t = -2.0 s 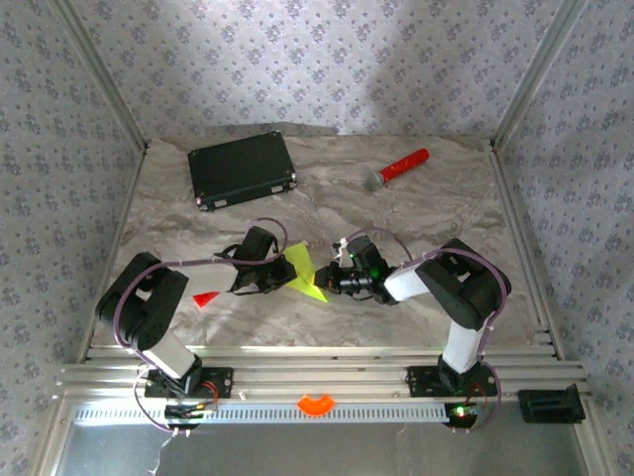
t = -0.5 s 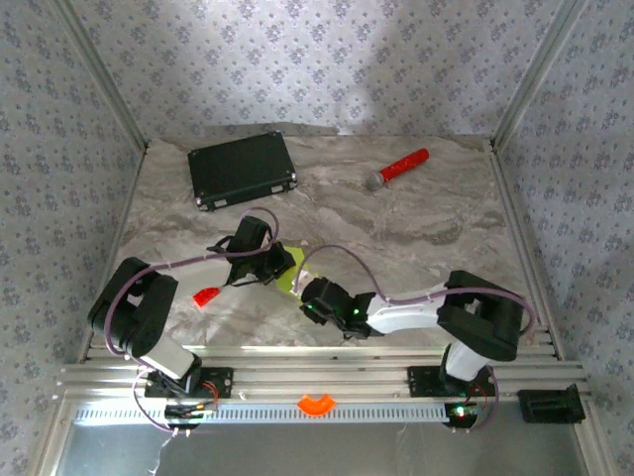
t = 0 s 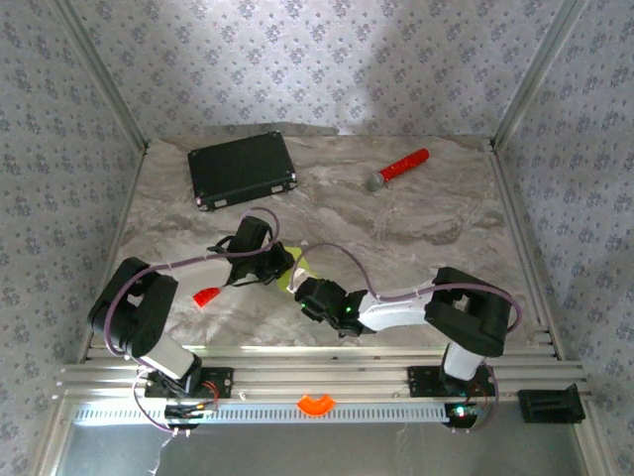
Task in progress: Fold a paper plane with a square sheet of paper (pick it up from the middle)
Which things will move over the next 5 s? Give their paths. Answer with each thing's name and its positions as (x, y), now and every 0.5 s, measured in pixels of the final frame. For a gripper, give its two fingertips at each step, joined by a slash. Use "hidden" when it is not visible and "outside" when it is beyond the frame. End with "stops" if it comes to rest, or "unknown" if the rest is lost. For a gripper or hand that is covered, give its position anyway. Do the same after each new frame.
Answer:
robot's left gripper: (293, 265)/(294, 264) (294, 265)/(296, 264) (295, 265)/(296, 264) (296, 266)/(297, 265) (295, 267)/(297, 265) (290, 269)/(300, 262) (276, 263)/(293, 250) (288, 264)/(290, 262) (298, 262)/(300, 260) stops

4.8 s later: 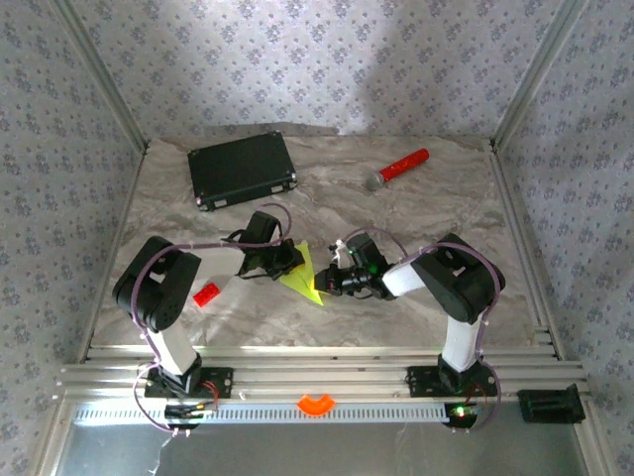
robot's right gripper: (312, 286)/(312, 286) (313, 286)/(313, 286) (313, 286)/(313, 286) (313, 286)/(313, 286) (312, 286)/(313, 286) (316, 291)/(319, 293) (316, 294)/(319, 295) (319, 299)/(320, 299) (321, 302)/(321, 302) (320, 290)/(324, 291) (307, 289)/(308, 289)

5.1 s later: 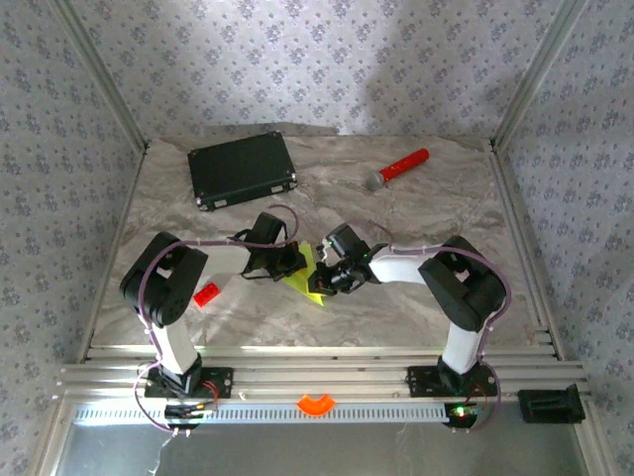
yellow-green folded paper: (300, 273) (301, 273) (301, 274) (302, 275) (305, 278) (308, 282) stops
robot's left gripper: (304, 267)/(305, 267) (306, 268)/(306, 268) (306, 268)/(306, 268) (306, 268)/(306, 268) (306, 270)/(308, 269) (313, 274)/(314, 274) (305, 272)/(306, 271) (289, 257)/(289, 256) (301, 254)/(302, 254) (308, 274)/(309, 274) (308, 271)/(308, 270)
robot's right gripper: (309, 291)/(309, 291) (318, 300)/(318, 300) (328, 308)/(328, 308) (306, 284)/(306, 284) (313, 294)/(314, 295) (317, 299)/(318, 300) (319, 300)/(319, 300) (321, 299)/(321, 300) (323, 300)/(323, 300) (323, 300)/(323, 300) (314, 283)/(314, 283)

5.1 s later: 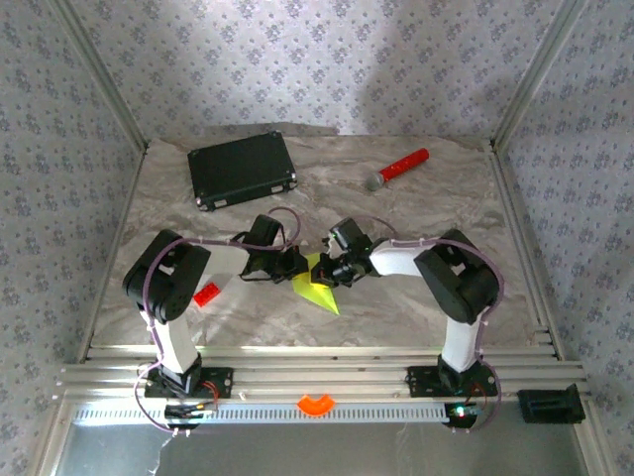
yellow-green folded paper: (312, 282) (312, 283) (312, 282) (313, 281) (313, 281) (313, 280) (312, 279) (325, 259) (344, 243) (343, 261) (340, 276)
robot's left gripper: (308, 271)/(308, 270) (308, 271)/(308, 271) (308, 270)/(308, 270) (308, 270)/(309, 270) (308, 270)/(309, 270) (308, 270)/(309, 270) (308, 269)/(309, 269) (299, 253)/(309, 245) (267, 240)/(281, 229) (239, 249)/(255, 233) (238, 253)/(253, 236)
robot's right gripper: (312, 282)/(312, 282) (327, 300)/(328, 300) (321, 298)/(323, 299) (336, 315)/(345, 319) (331, 313)/(343, 320) (328, 307)/(337, 313) (326, 292)/(330, 295) (336, 282)/(336, 282) (369, 261)/(369, 261) (354, 284)/(355, 284) (332, 294)/(346, 287)

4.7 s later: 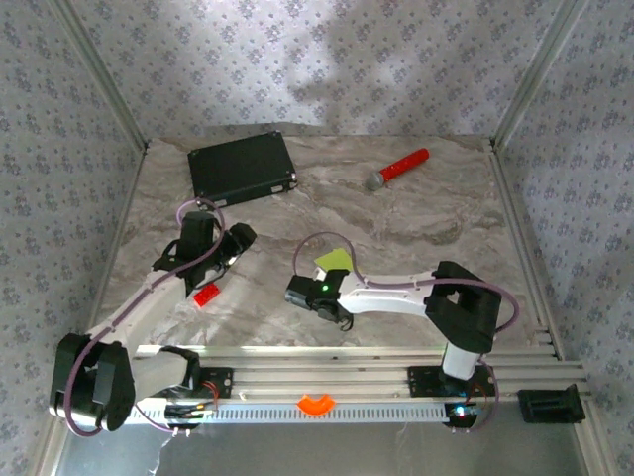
robot's left gripper: (236, 252)/(251, 235) (240, 253)/(254, 236) (252, 252)/(267, 237) (259, 241)/(274, 227) (256, 241)/(272, 227) (259, 242)/(274, 229) (271, 245)/(282, 236) (279, 246)/(286, 241) (302, 253)/(305, 251) (323, 263)/(324, 263) (322, 270)/(322, 270)
robot's right gripper: (344, 299)/(349, 293) (343, 278)/(357, 276) (358, 255)/(364, 259) (370, 255)/(377, 259) (382, 259)/(384, 260) (366, 263)/(368, 264) (349, 277)/(350, 277) (340, 288)/(340, 288) (340, 259)/(341, 260) (355, 265)/(363, 274) (350, 276)/(361, 286)

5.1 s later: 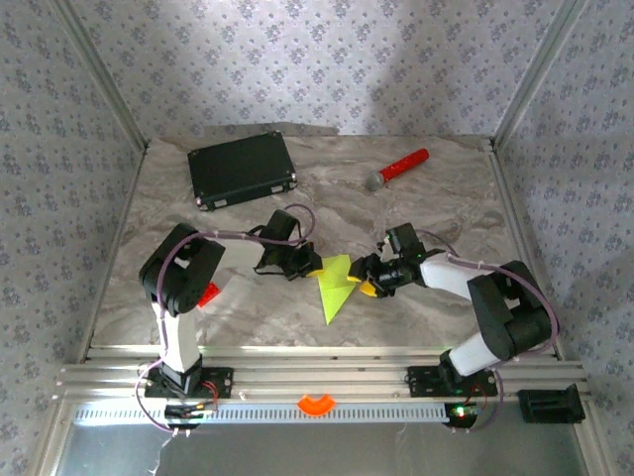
yellow-green folded paper: (335, 284) (335, 284) (334, 284) (334, 284) (334, 284) (338, 279) (343, 274) stops
robot's left gripper: (322, 270)/(322, 270) (322, 270)/(323, 270) (322, 270)/(323, 270) (323, 270)/(323, 270) (322, 270)/(324, 269) (314, 261)/(323, 260) (324, 284)/(338, 295) (322, 285)/(333, 297) (323, 285)/(330, 295) stops
robot's right gripper: (349, 277)/(360, 287) (343, 272)/(352, 282) (342, 263)/(347, 268) (343, 265)/(344, 266) (344, 269)/(344, 269) (356, 270)/(356, 270) (359, 267)/(359, 267) (357, 263)/(357, 264) stops

